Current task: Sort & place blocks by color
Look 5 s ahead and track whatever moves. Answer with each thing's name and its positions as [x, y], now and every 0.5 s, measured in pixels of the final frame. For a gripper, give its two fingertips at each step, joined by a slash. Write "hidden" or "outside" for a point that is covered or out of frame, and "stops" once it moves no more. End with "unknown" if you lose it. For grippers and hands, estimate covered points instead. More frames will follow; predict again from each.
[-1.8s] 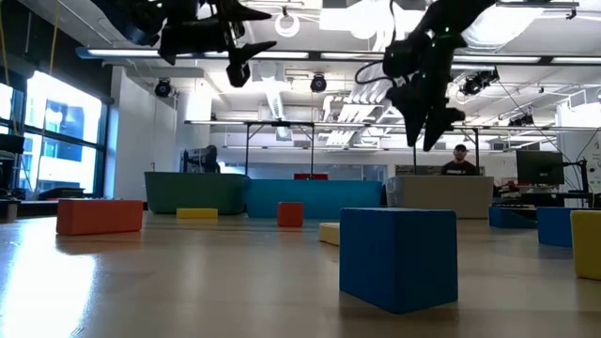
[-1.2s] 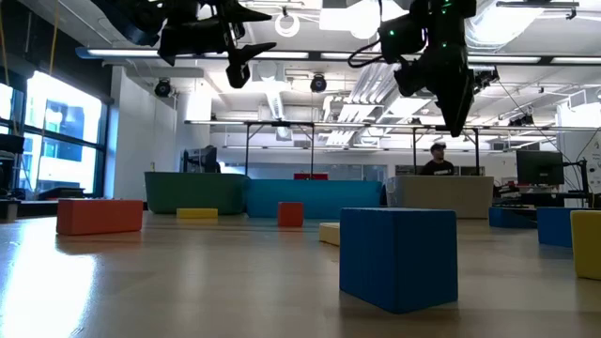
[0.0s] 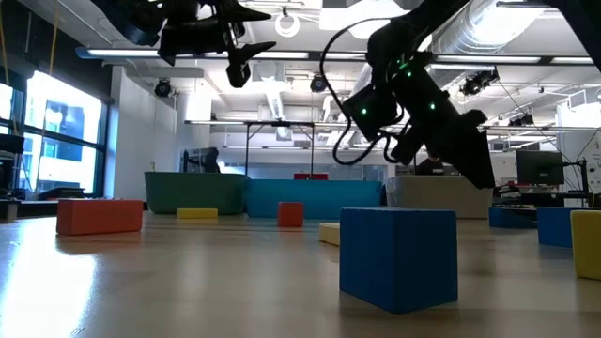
blue triangular block: [512, 218] [512, 218] [513, 218] [515, 219] [517, 219] [482, 198] [389, 148] [324, 110] [316, 133] hidden hidden
robot's left gripper: [275, 42]/[270, 18] [275, 42]/[270, 18] [275, 42]/[270, 18] [275, 42]/[270, 18] [275, 42]/[270, 18] [275, 42]/[270, 19] [272, 65]/[270, 44] [269, 78]/[271, 58] [264, 92]/[268, 73] [259, 105]/[266, 88] [244, 125]/[254, 105]
robot's right gripper: [493, 188]/[485, 188] [526, 207]/[513, 206] [509, 221]/[497, 220] [529, 230]/[517, 227] [522, 229]/[517, 227] [495, 207]/[495, 207] [373, 148]/[378, 152] [310, 99]/[314, 104] [308, 131]/[312, 134] [334, 179]/[337, 180] [340, 184]/[346, 185]

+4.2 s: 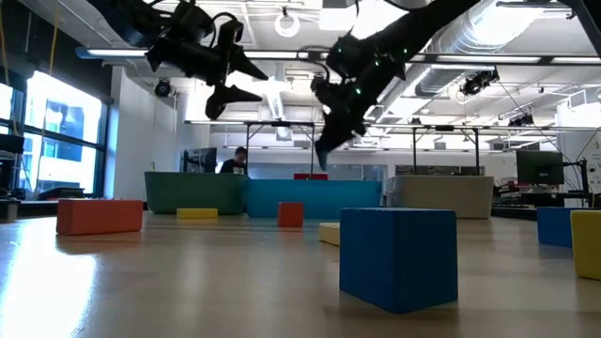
long red block: [100, 217] [100, 217] [100, 217] [100, 217] [100, 217] [100, 217] [100, 217] [99, 217] [98, 217] [128, 197] [189, 152]
robot's left gripper: [262, 98]/[267, 80] [256, 112]/[263, 94] [224, 139]/[238, 121] [197, 142]/[214, 123] [143, 147]/[164, 132] [121, 145]/[143, 133] [92, 175]/[114, 170] [94, 195]/[118, 193] [82, 228]/[103, 233] [110, 216]/[119, 217] [197, 155]/[207, 152]
robot's right gripper: [319, 154]/[322, 156] [339, 184]/[343, 184] [339, 183]/[345, 184] [336, 171]/[343, 173] [335, 145]/[343, 149] [334, 136]/[341, 141] [333, 135]/[341, 141] [336, 137]/[343, 143] stops

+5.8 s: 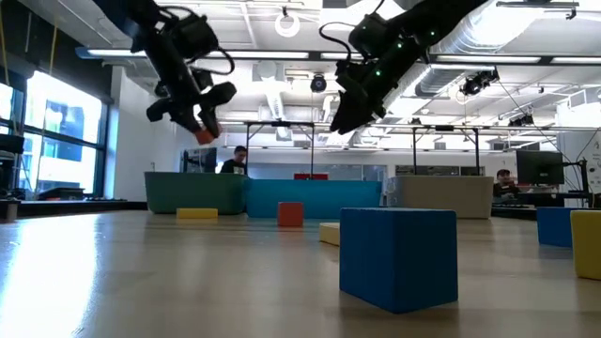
robot's left gripper: [206, 139]/[214, 137] [196, 173]/[205, 172] [189, 185]/[200, 185] [189, 187]/[202, 185] [202, 169]/[213, 167] [207, 148]/[218, 146] [212, 137]/[221, 134] [216, 137]/[225, 134] stops
robot's right gripper: [331, 131]/[338, 134] [327, 128]/[336, 134] [320, 125]/[331, 134] [304, 111]/[319, 123] [289, 79]/[306, 94] [327, 75]/[348, 90] [377, 66]/[407, 85] [468, 73]/[501, 97] [559, 99]/[585, 122] outside outside

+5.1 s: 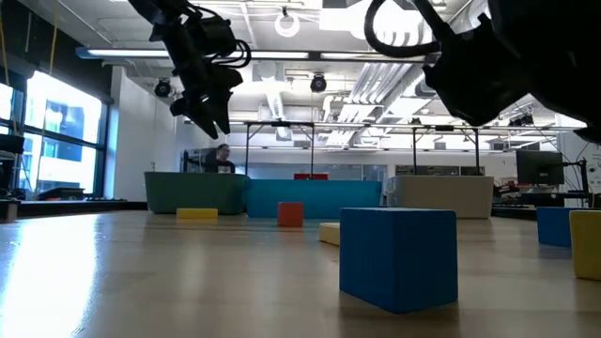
yellow arch block: [599, 245] [573, 229] [408, 134] [384, 119] [404, 130] [428, 158] [441, 177] hidden hidden hidden hidden
robot's left gripper: [217, 137]/[227, 133] [212, 139]/[220, 136] [207, 141]/[214, 138] [206, 141]/[213, 138] [206, 141]/[213, 138] [199, 142]/[209, 140] [196, 144]/[211, 139] [198, 140]/[208, 132] [174, 129]/[167, 116] [101, 137]/[56, 121] [54, 155]/outside
robot's right gripper: outside outside [398, 137]/[414, 142] [377, 121]/[385, 121] [403, 133]/[408, 131] [430, 167]/[435, 166] [443, 184]/[449, 182] [436, 174]/[445, 170] [427, 144]/[437, 143] [415, 133]/[427, 135] [400, 124]/[412, 128]

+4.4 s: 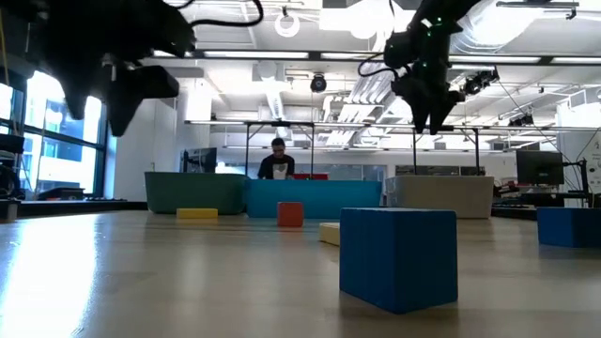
flat blue block: hidden hidden hidden hidden hidden hidden [173, 170] [255, 144] [285, 125] [280, 144] [279, 162]
robot's left gripper: [116, 135]/[80, 120] [66, 152]/outside [29, 165]/outside [1, 231]/outside outside outside [165, 179]/[155, 179] [246, 157]/[245, 157] [276, 133]/[279, 132] [272, 158]/[276, 157] [267, 175]/[271, 175]
robot's right gripper: [419, 134]/[431, 136] [402, 126]/[414, 129] [395, 120]/[409, 123] [392, 116]/[405, 119] [391, 114]/[404, 117] [392, 115]/[404, 117] [391, 118]/[402, 120] [383, 122]/[393, 124] [372, 121]/[384, 124] [367, 119]/[378, 122] [353, 108]/[368, 118]

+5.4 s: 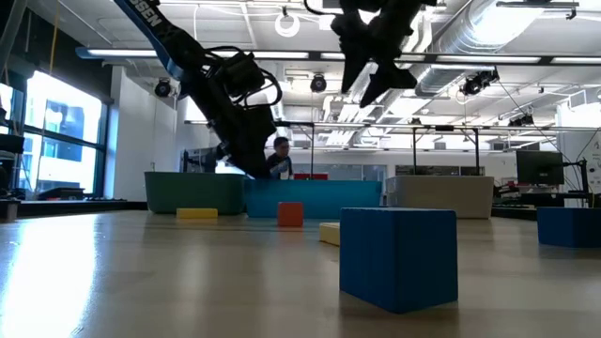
flat yellow block: [355, 237] [355, 237] [355, 237] [355, 237] [355, 237] [355, 237] [367, 236] [366, 224] [367, 173] [379, 153] [391, 132]
robot's left gripper: [263, 179]/[269, 178] [265, 169]/[272, 168] [250, 137]/[255, 135] [243, 135]/[248, 133] stops
robot's right gripper: [343, 94]/[359, 107] [336, 76]/[358, 93] [332, 106]/[362, 123] [336, 163]/[377, 177] [336, 209]/[384, 222] [343, 254]/[393, 261] [367, 260]/[389, 262] [352, 220]/[371, 221] [351, 170]/[361, 168] [373, 154]/[377, 150] [384, 134]/[387, 130]

